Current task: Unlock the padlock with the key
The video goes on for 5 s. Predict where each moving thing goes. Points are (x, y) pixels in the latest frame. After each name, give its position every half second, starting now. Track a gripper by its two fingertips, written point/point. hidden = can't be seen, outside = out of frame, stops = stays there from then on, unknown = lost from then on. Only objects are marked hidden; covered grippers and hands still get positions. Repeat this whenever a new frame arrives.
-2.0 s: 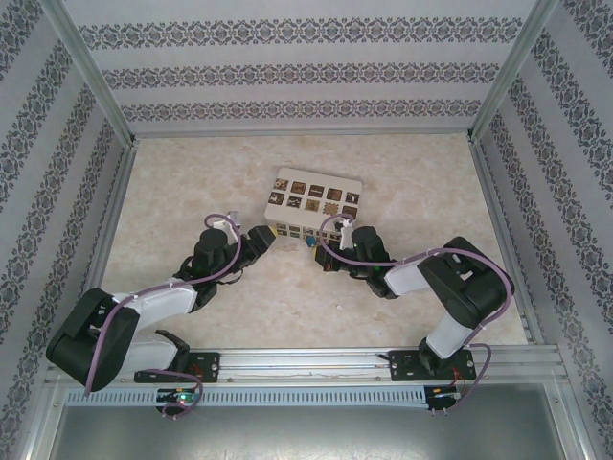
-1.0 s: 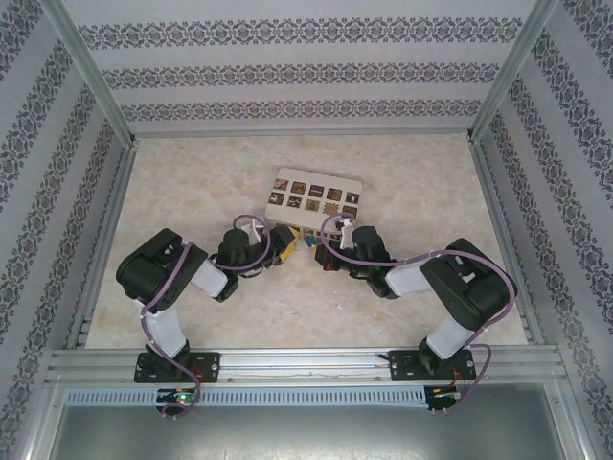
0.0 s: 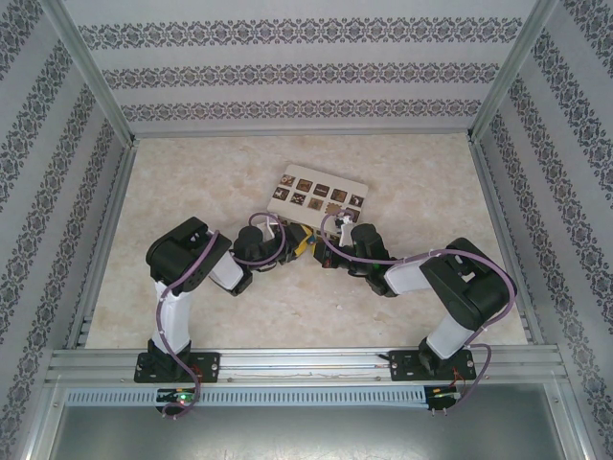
robot's right gripper: (312, 248)/(312, 248) (312, 247)/(313, 247) (325, 238)/(334, 236) (326, 251)/(344, 231) (323, 258)/(338, 226) (313, 255)/(318, 237) (311, 253)/(313, 243) (310, 251)/(311, 244) (308, 246)/(309, 242) (309, 240)/(309, 240) (309, 238)/(309, 238)

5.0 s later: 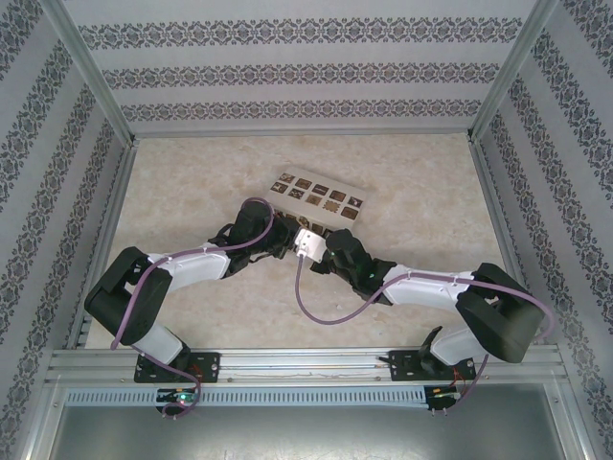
beige box with picture tiles: (313, 206) (313, 208) (313, 210) (317, 212) (322, 214) stops
small blue padlock: hidden (307, 238) (307, 242) (315, 243) (325, 243) (337, 240) (338, 244) (334, 247) (331, 248) stops
robot's left gripper: (304, 231)/(305, 231) (303, 234)/(303, 233) (303, 241)/(303, 240) (297, 246)/(302, 237) (271, 220)/(280, 212) (254, 216)/(268, 209) (252, 215)/(267, 208) (250, 215)/(265, 206) (250, 211)/(267, 202) (270, 209)/(288, 200) (282, 220)/(295, 213)
robot's right gripper: (309, 238)/(309, 238) (308, 240)/(308, 240) (308, 248)/(308, 248) (314, 251)/(314, 251) (328, 249)/(328, 249) (342, 244)/(342, 244) (342, 252)/(342, 252) (337, 256)/(338, 257) (340, 249)/(346, 251) (341, 239)/(360, 246) (339, 241)/(358, 249)

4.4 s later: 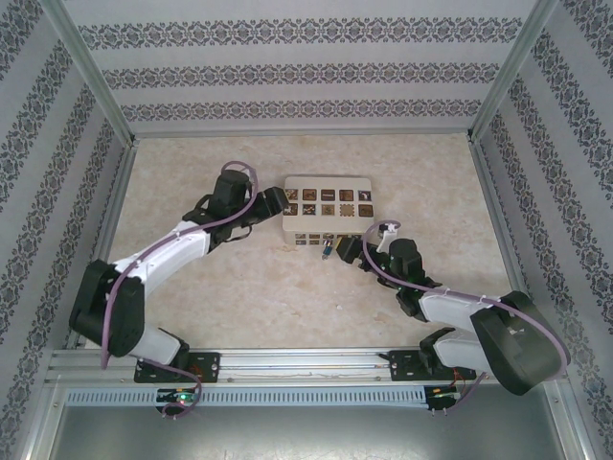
beige box with picture tiles: (329, 211) (325, 210) (321, 209) (314, 207) stops
robot's left gripper: (266, 208)/(284, 199) (281, 218)/(295, 211) (281, 225)/(292, 220) (276, 234)/(287, 228) (268, 229)/(280, 223) (291, 207)/(297, 204) (299, 215)/(304, 212) stops
robot's right gripper: (340, 240)/(359, 246) (340, 242)/(359, 249) (336, 234)/(354, 241) (325, 219)/(343, 223) (336, 221)/(353, 226) (333, 229)/(347, 232) (323, 230)/(336, 233) (317, 230)/(328, 232) (314, 231)/(323, 232) (316, 233)/(323, 233) (319, 234)/(323, 234)

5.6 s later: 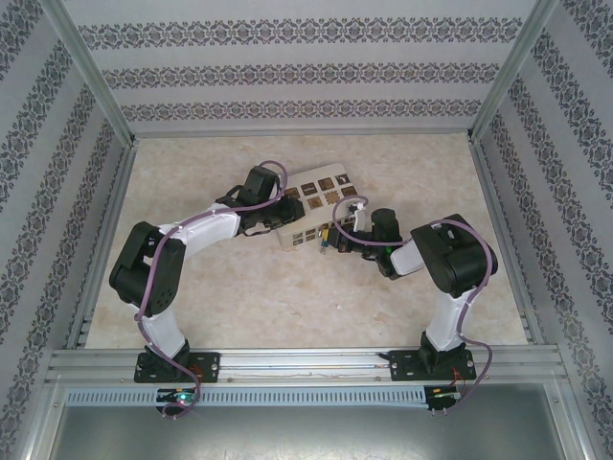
small blue padlock: (325, 241) (325, 240) (326, 238) (327, 236) (326, 233) (326, 230) (326, 227) (330, 219) (338, 208) (343, 208) (350, 209)
small silver key: (323, 250) (323, 248) (324, 246) (323, 244) (323, 242) (322, 238) (322, 234) (326, 226) (333, 216) (338, 216) (346, 216)
robot's right gripper: (323, 233)/(323, 233) (326, 233)/(326, 233) (329, 229)/(329, 229) (330, 227)/(330, 227) (330, 225)/(330, 225) (331, 221)/(331, 221) (331, 217)/(331, 217) (338, 206)/(338, 206) (342, 200)/(342, 200) (348, 200)/(348, 200) (357, 200)/(357, 200)

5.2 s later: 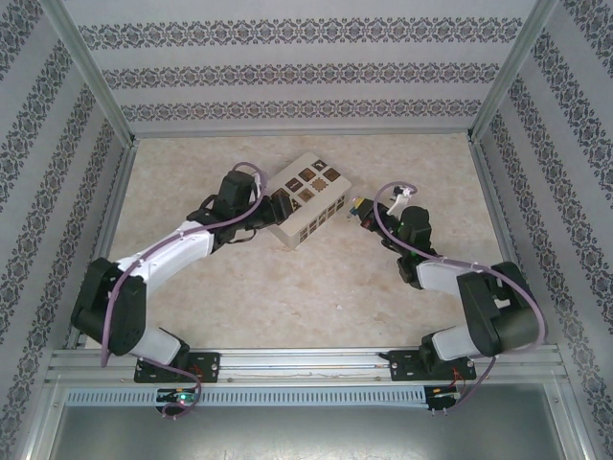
small blue padlock: (353, 209) (359, 221) (362, 239) (363, 246) (364, 255) (362, 267) (357, 281) (352, 287) stops
small silver key: (350, 217) (355, 229) (360, 249) (363, 257) (363, 266) (361, 279) (358, 293) (353, 299) stops
robot's left gripper: (279, 212)/(291, 207) (248, 213)/(269, 206) (211, 206)/(240, 199) (213, 201)/(245, 215) (218, 218)/(248, 233) (215, 217)/(246, 231) stops
robot's right gripper: (359, 200)/(359, 200) (363, 209)/(363, 209) (364, 230)/(364, 230) (364, 236)/(364, 236) (363, 246)/(363, 246) (362, 257)/(362, 257) (353, 275)/(353, 275) (347, 282)/(347, 282) (345, 284)/(345, 284) (343, 282)/(348, 282) (362, 253)/(369, 254)

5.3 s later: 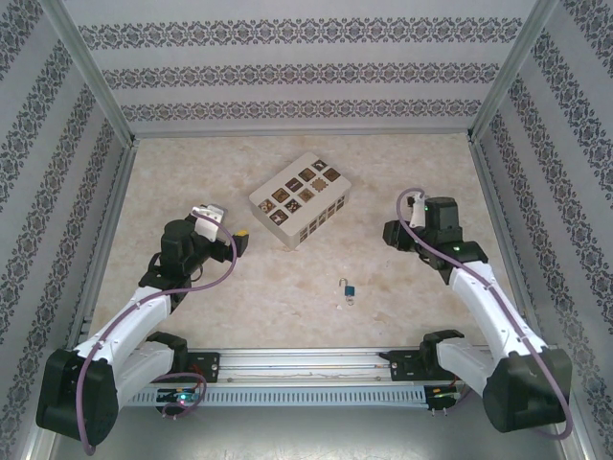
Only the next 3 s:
robot's left gripper: (212, 216)/(243, 231) (205, 214)/(237, 227) (195, 215)/(229, 225) (193, 213)/(226, 219) (184, 222)/(217, 224) (180, 210)/(213, 211) unknown
robot's right gripper: (387, 229)/(398, 231) (400, 224)/(431, 222) (401, 212)/(433, 213) (395, 212)/(426, 211) stops

